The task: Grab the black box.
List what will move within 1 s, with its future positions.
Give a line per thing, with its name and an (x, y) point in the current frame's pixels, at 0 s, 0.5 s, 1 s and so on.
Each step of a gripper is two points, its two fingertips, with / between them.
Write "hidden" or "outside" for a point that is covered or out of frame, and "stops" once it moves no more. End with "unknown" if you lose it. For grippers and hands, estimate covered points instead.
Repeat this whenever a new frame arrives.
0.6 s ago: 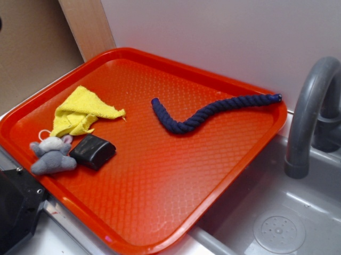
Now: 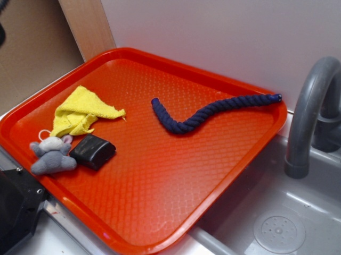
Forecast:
robot's right gripper: outside (58, 60)/(45, 91) (91, 109)/(71, 142)

